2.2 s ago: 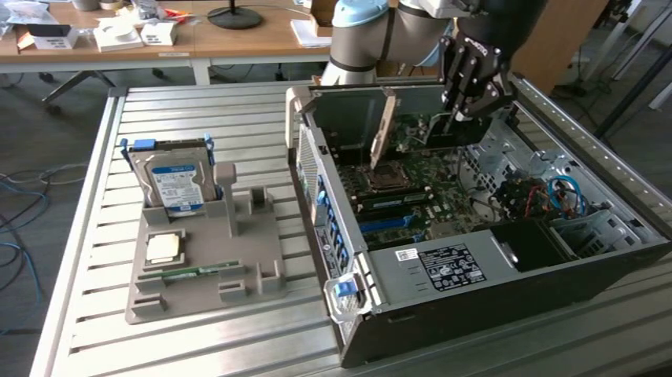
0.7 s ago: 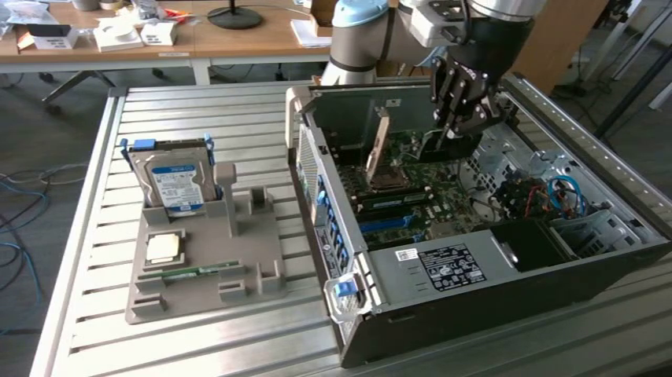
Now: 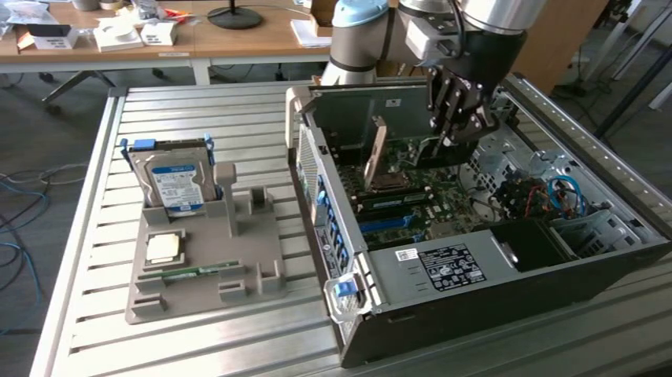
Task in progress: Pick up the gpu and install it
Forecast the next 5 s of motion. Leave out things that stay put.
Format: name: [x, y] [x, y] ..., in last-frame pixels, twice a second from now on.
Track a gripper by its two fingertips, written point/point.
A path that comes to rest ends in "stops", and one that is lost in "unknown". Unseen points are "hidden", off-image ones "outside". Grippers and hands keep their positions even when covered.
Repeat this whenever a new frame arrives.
graphics card with metal bracket: [419, 153] [417, 157] [415, 162] [412, 166] [411, 170] [409, 172] [408, 174] [407, 176] [407, 178] [405, 180] [403, 183]
gripper: [435, 143]/[441, 151] [433, 147]/[438, 155] [431, 152]/[436, 160] [429, 156]/[434, 164] [428, 160]/[433, 168] [427, 160]/[432, 169] [426, 164]/[431, 172] [425, 167]/[430, 175] [424, 169]/[428, 177] [421, 170]/[426, 178] [419, 174]/[424, 181]

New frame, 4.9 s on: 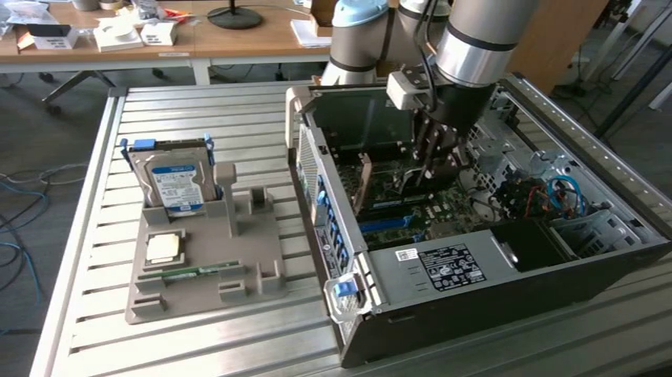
graphics card with metal bracket: [403, 182] [402, 184] [401, 186] [400, 187] [398, 189] [397, 191] [396, 192] [394, 193] stops
gripper: [419, 173]/[424, 181] [417, 177]/[422, 185] [417, 177]/[422, 185] [414, 178]/[419, 186] [413, 181]/[418, 189] [412, 182]/[417, 190] [410, 183]/[414, 191] [408, 184]/[412, 192] [406, 185]/[410, 193] stops

